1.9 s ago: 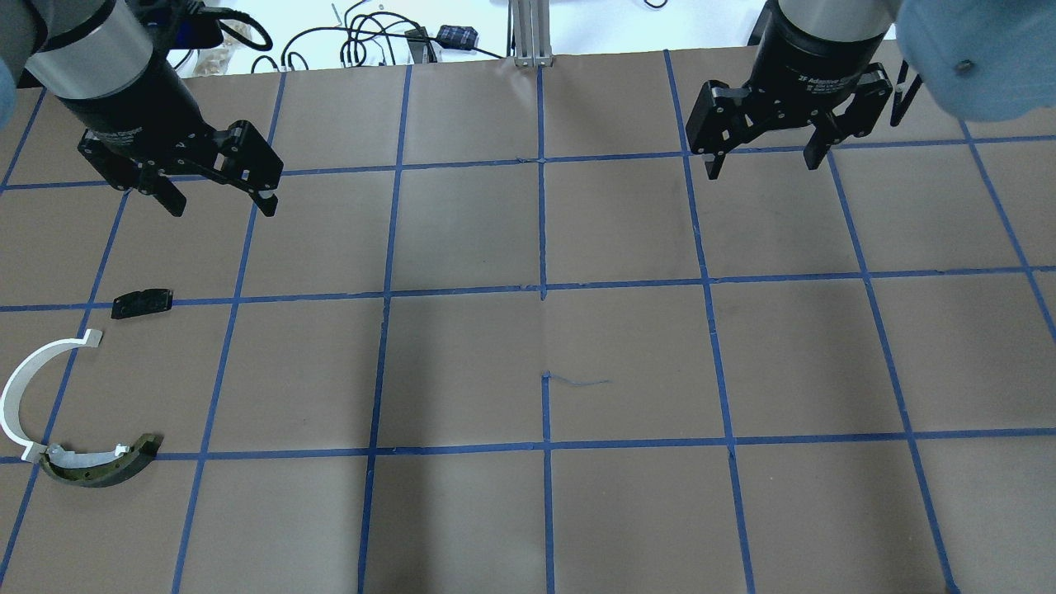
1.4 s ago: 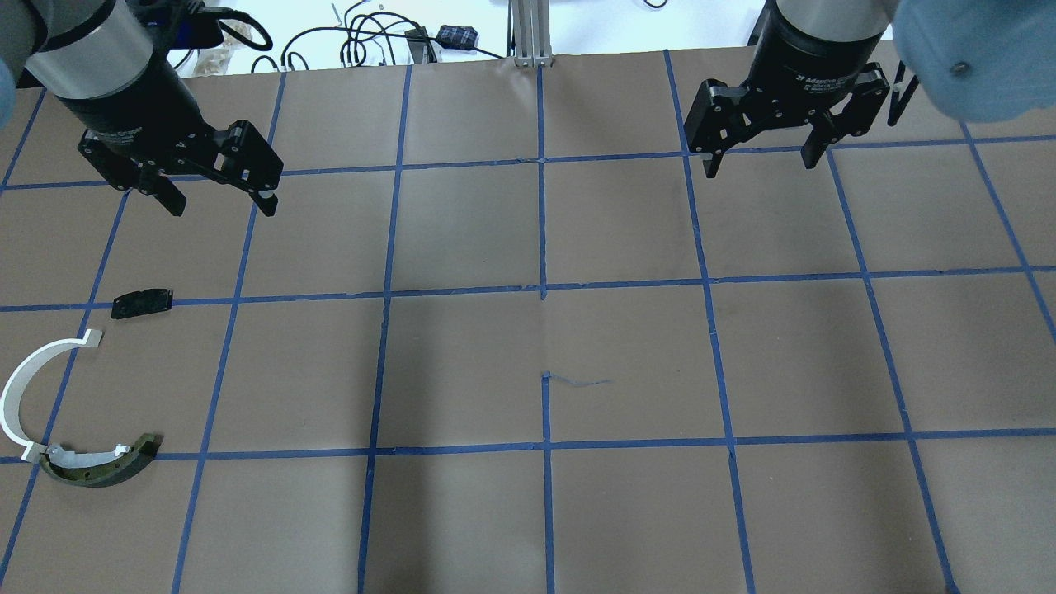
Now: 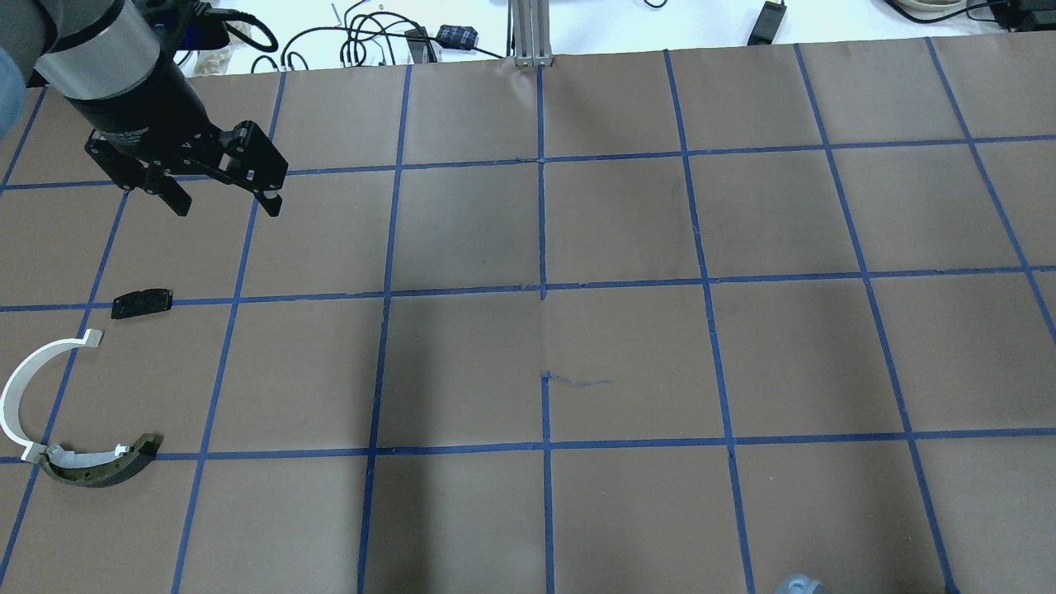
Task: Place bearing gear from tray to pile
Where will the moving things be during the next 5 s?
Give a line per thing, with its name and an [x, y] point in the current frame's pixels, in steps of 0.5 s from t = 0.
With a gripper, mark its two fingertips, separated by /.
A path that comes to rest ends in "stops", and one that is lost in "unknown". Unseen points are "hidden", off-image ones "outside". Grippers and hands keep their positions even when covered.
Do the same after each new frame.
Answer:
robot's right gripper: outside outside outside outside outside outside outside outside outside [1050, 134]/outside [787, 147]/[807, 139]

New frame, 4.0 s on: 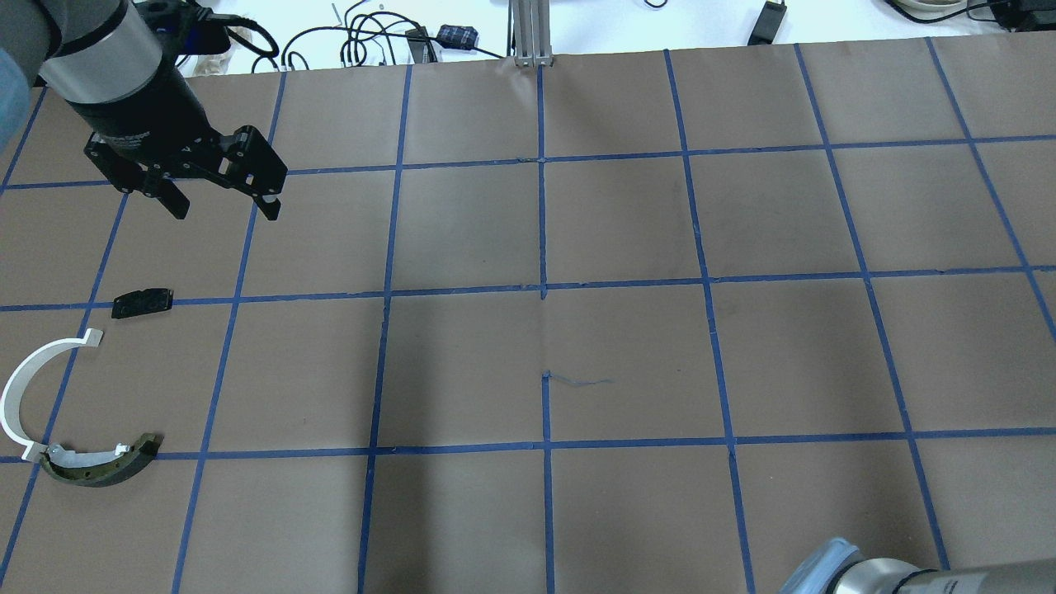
small black bearing gear: hidden hidden hidden [604, 175] [542, 208] [494, 272] [472, 304] stops
robot's left gripper: [189, 214]/[273, 215] [186, 213]/[270, 214] [181, 211]/[266, 211] [184, 209]/[268, 210] [191, 210]/[275, 211] [190, 212]/[274, 212] [230, 225]/[307, 222] [361, 235]/[427, 231] [432, 263]/[492, 257] [440, 294]/[496, 289] [444, 303]/[494, 299]
robot's right gripper: outside outside [809, 144]/[828, 135] [600, 177]/[619, 173] [531, 208]/[551, 205] [521, 189]/[576, 181] [690, 119]/[761, 89] [1028, 84]/outside outside outside outside

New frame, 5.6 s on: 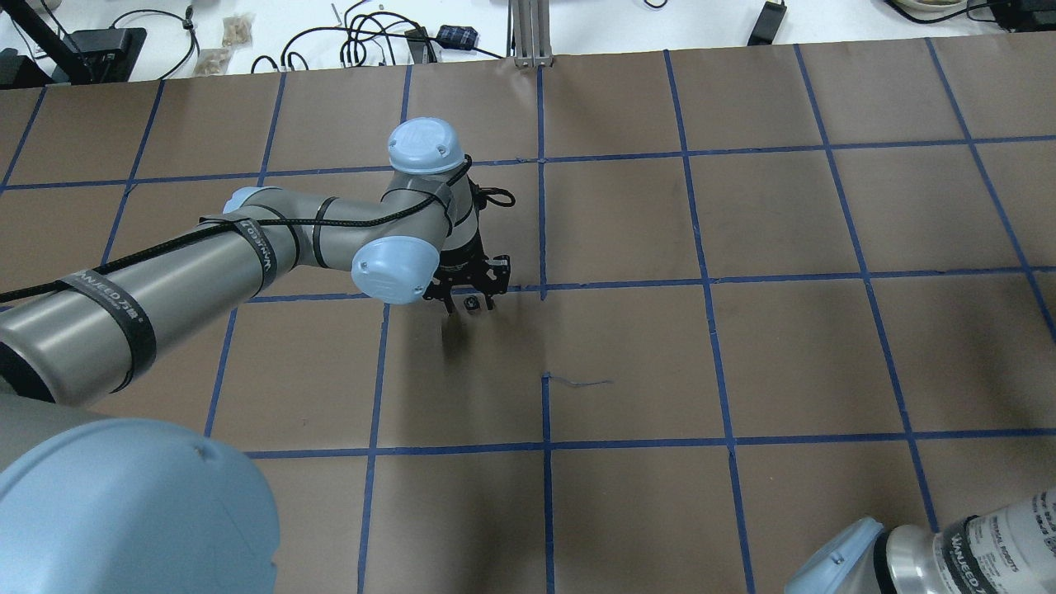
small black bearing gear: [472, 304] [466, 298] [386, 248] [231, 250] [89, 323] [96, 348] [105, 364] stops
small black bearing gear: hidden hidden hidden hidden hidden hidden hidden [875, 179] [686, 202] [595, 226] [587, 265]
robot's left gripper: [450, 308]/[489, 305] [459, 301]/[474, 299] [375, 249]/[390, 247] [166, 255]/[182, 253] [76, 332]/[93, 328] [87, 362]/[102, 359] [97, 368]/[113, 365] [62, 362]/[113, 355] [46, 302]/[111, 298] [132, 241]/[200, 238] [245, 234]/[309, 227]
robot's right gripper: outside outside outside outside outside outside outside [866, 180]/[891, 176] [669, 206]/[691, 207] [583, 232]/[603, 233] [539, 254]/[560, 254]

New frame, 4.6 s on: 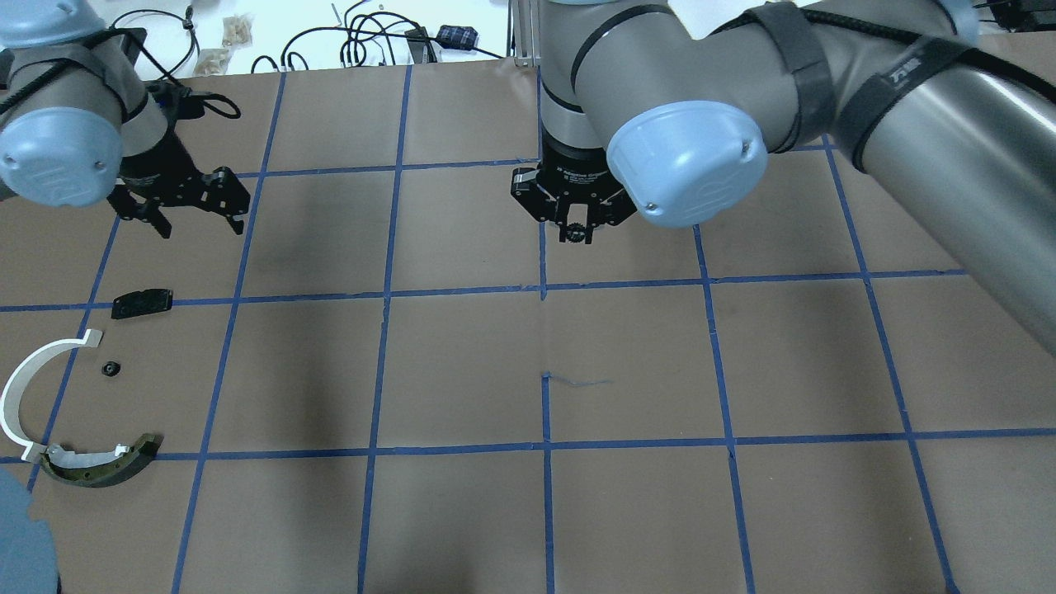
small black bearing gear: [574, 233] [592, 278] [609, 323] [612, 332] stops
robot's left gripper: [173, 234]/[240, 230] [253, 234]/[317, 228] [260, 236]/[324, 229] [296, 238]/[359, 231] [398, 253]/[460, 244] [498, 274]/[559, 270] [559, 303]/[619, 303] [575, 320]/[634, 321] [583, 324]/[625, 325] stops
robot's right gripper: [567, 240]/[587, 241] [536, 255]/[560, 256] [530, 246]/[582, 246] [599, 191]/[681, 186] [706, 163]/[798, 157] [745, 158]/[835, 145] [747, 161]/[836, 149] [732, 157]/[820, 150] stops

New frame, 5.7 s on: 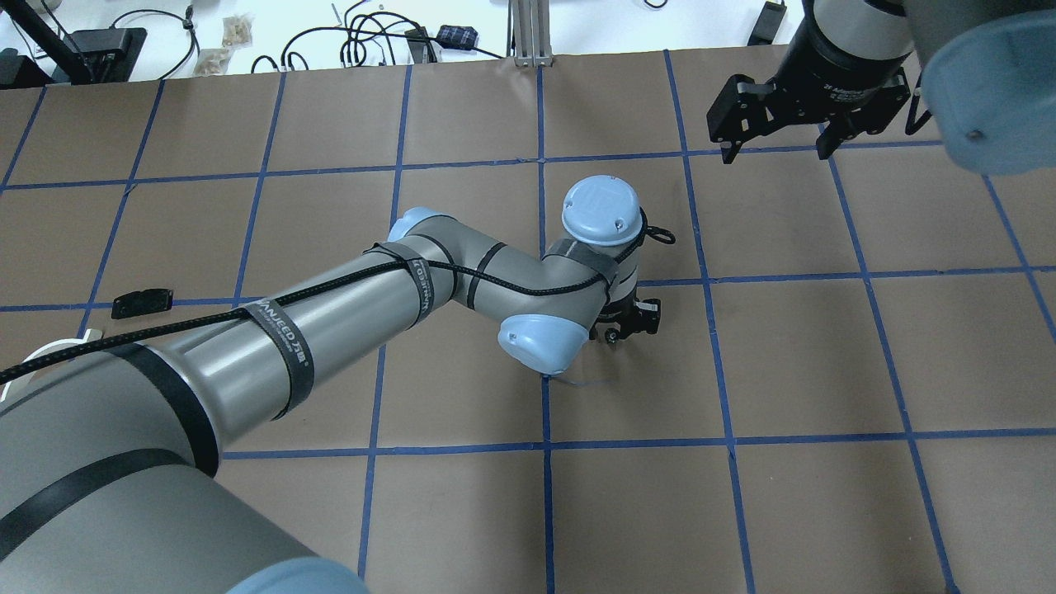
small black bearing gear: [612, 335] [627, 340] [632, 342] [632, 342] [632, 342] [632, 342] [632, 342] [628, 338] [570, 323] [422, 303] [275, 282]
robot's left gripper: [593, 336]/[622, 337] [609, 339]/[609, 339] [612, 331]/[612, 331] [612, 329]/[613, 329] [600, 333]/[629, 334] [591, 336]/[650, 339] [594, 342]/[650, 345] [612, 345]/[632, 347] [586, 318]/[606, 319] [431, 243]/[449, 243] [211, 253]/[229, 251]

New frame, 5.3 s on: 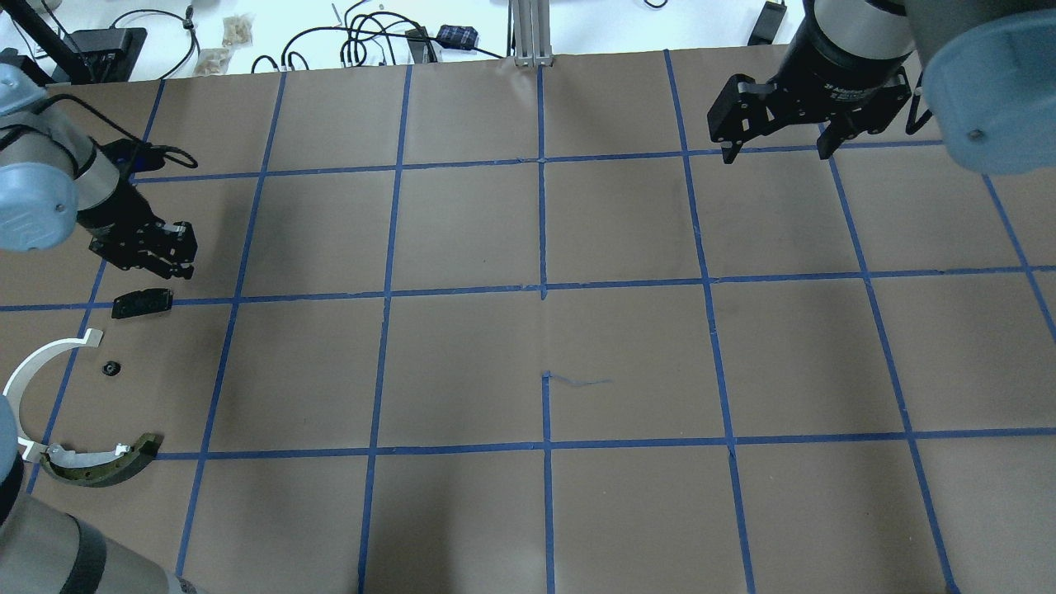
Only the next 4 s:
small black bearing gear: [178, 269] [131, 332] [126, 348] [124, 358] stops
robot's left gripper: [147, 301]/[165, 299] [127, 343]/[144, 341] [103, 360]/[120, 357] [96, 364]/[119, 360] [27, 308]/[87, 302] [43, 203]/[119, 199] [186, 167]/[265, 162] [229, 175]/[309, 173] [231, 187]/[311, 184]

